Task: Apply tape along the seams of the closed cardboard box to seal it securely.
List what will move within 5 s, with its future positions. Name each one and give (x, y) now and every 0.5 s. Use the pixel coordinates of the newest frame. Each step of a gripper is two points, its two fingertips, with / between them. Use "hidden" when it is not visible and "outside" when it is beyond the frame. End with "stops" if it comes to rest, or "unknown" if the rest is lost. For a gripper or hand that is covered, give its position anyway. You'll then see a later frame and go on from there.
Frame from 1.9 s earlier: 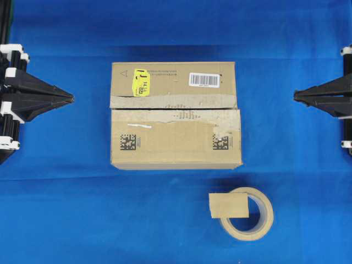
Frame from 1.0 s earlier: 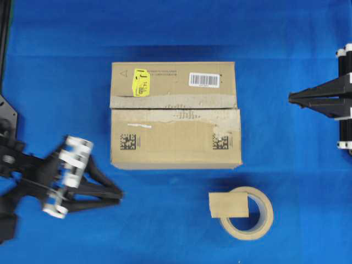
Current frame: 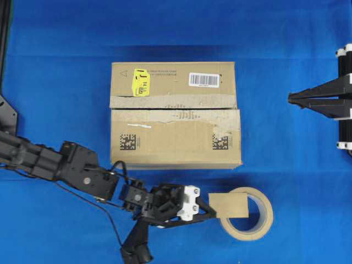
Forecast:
strip of tan tape: (229, 205) (229, 205) (226, 204) (218, 200) (207, 161) (195, 113) (186, 105) (179, 108) stops
robot's left gripper: (218, 220)/(203, 224) (225, 211)/(211, 216) (217, 214)/(216, 215) (211, 211)/(209, 212) (202, 174)/(200, 174) (188, 117)/(186, 117) (180, 110)/(179, 110) (169, 116)/(167, 116) (169, 117)/(167, 117) stops
robot's right gripper: (300, 106)/(299, 93) (299, 108)/(298, 95) (298, 109)/(297, 96) (298, 110)/(296, 98) (300, 108)/(298, 95) (293, 107)/(292, 94) (290, 109)/(289, 95) (282, 111)/(281, 98) (261, 114)/(259, 101) (217, 116)/(216, 79) (192, 118)/(192, 87)

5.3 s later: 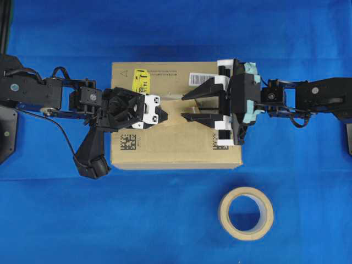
robot's left gripper: (169, 120)/(167, 120) (169, 120)/(167, 120) (169, 122)/(166, 122) (180, 119)/(162, 121) (178, 114)/(157, 116) (174, 113)/(152, 115) (171, 110)/(150, 113) (169, 92)/(158, 118) (167, 103)/(167, 106) (180, 104)/(180, 107) (174, 104)/(174, 106)
robot's right gripper: (189, 121)/(190, 91) (191, 121)/(194, 92) (192, 121)/(194, 93) (193, 122)/(195, 94) (194, 122)/(197, 95) (196, 121)/(198, 98) (196, 123)/(198, 96) (196, 123)/(199, 95) (196, 102)/(198, 83) (174, 98)/(175, 88) (172, 109)/(173, 100)

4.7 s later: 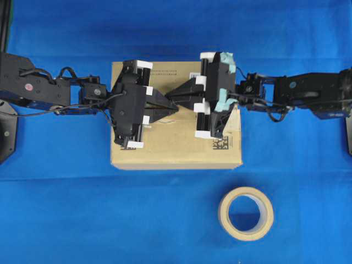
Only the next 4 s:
robot's left gripper: (181, 105)/(180, 107) (165, 104)/(165, 106) (149, 102)/(149, 104) (159, 105)/(159, 107) (184, 118)/(184, 120) (169, 116)/(169, 118) (153, 112)/(153, 114) (152, 117)/(152, 119) (122, 109)/(122, 112)
robot's right gripper: (171, 103)/(172, 94) (176, 112)/(177, 104) (194, 117)/(195, 108) (195, 112)/(195, 102) (173, 109)/(174, 100) (172, 118)/(173, 109) (191, 125)/(192, 117) (198, 126)/(199, 117) (221, 115)/(221, 104)

